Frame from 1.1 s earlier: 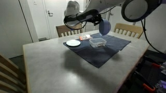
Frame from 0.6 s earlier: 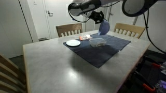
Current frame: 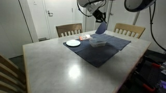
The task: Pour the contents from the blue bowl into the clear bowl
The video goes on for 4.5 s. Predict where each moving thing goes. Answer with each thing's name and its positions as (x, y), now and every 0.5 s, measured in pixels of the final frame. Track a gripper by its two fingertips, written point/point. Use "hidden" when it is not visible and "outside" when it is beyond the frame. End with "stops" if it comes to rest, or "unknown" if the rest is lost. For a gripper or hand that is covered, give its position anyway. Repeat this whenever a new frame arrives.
blue bowl: (102, 28) (98, 28) (97, 28) (96, 28) (98, 30) (100, 31) (101, 33) (101, 34) (103, 35) (104, 36)
gripper: (106, 24)/(106, 24) (104, 25)/(103, 25) (102, 26)/(101, 26) (102, 27)/(102, 27) (103, 27)/(103, 28) (105, 30)/(104, 30) (106, 32)/(105, 32) (106, 32)/(105, 33) (109, 32)/(104, 34) (110, 30)/(103, 33)

